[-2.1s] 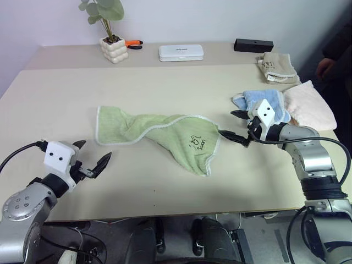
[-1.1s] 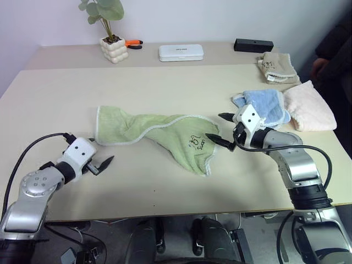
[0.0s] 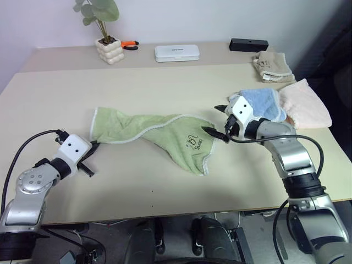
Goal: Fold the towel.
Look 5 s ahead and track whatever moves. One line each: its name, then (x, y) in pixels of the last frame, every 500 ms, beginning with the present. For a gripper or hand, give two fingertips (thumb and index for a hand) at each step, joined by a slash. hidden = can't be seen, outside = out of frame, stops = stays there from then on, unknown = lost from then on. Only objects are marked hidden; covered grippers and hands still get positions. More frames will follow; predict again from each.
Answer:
light green towel: (162, 136) (160, 137) (154, 120) (129, 67) (143, 130) (148, 138) (144, 135) (145, 135) (146, 135) (147, 135) (153, 133)
left gripper: (98, 141)/(101, 143) (96, 147)/(98, 149) (80, 123)/(82, 124) (25, 49)/(29, 49) (58, 152)/(60, 154) (63, 150)/(66, 152) (67, 127)/(72, 130) (62, 126)/(80, 134) (107, 136)/(121, 147) (136, 144)/(148, 157) (137, 145)/(149, 157)
right gripper: (214, 107)/(201, 127) (213, 115)/(204, 128) (213, 100)/(211, 104) (227, 36)/(225, 41) (223, 127)/(221, 133) (220, 125)/(218, 130) (212, 113)/(209, 119) (216, 110)/(207, 124) (219, 132)/(207, 139) (211, 137)/(205, 138) (220, 126)/(217, 127)
human hand: outside (320, 83)/(316, 83) (327, 89)/(323, 89) (324, 74)/(320, 72) (316, 75)/(313, 73) outside outside outside outside outside outside

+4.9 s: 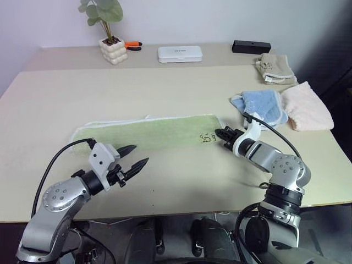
light green towel: (148, 134) (175, 131) (158, 134) (158, 134) (158, 134) (159, 135) (160, 134) (127, 135) (140, 130) (143, 135) (143, 136)
left gripper: (137, 146)/(149, 158) (137, 144)/(150, 155) (140, 146)/(153, 157) (139, 146)/(152, 157) (128, 145)/(142, 152) (106, 160)/(127, 155) (119, 139)/(123, 138) (76, 131)/(79, 131) (140, 133)/(145, 133) (147, 136)/(159, 144) (109, 123)/(113, 124)
right gripper: (218, 129)/(215, 131) (230, 112)/(227, 113) (182, 136)/(180, 137) (186, 123)/(180, 133) (183, 132)/(180, 134) (175, 116)/(170, 141) (166, 127)/(162, 155) (168, 129)/(164, 157) (171, 129)/(166, 155) (175, 129)/(169, 154) (172, 119)/(170, 125)

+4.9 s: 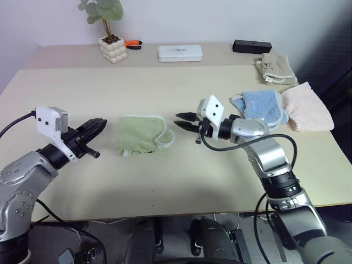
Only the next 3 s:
light green towel: (144, 135) (141, 138) (141, 137) (144, 136) (130, 118) (9, 149) (5, 160)
left gripper: (102, 119)/(107, 120) (134, 140)/(136, 141) (86, 126)/(105, 125) (115, 143)/(136, 138) (116, 124)/(119, 123) (2, 152)/(4, 153) outside
right gripper: (175, 115)/(173, 122) (157, 137)/(156, 140) (175, 117)/(167, 138) (169, 133)/(166, 162) (172, 131)/(167, 159) (173, 129)/(168, 157) (174, 128)/(170, 155)
human hand: outside outside outside (334, 84)/(330, 80) (320, 78)/(316, 75) (319, 84)/(315, 81) (310, 81)/(306, 78)

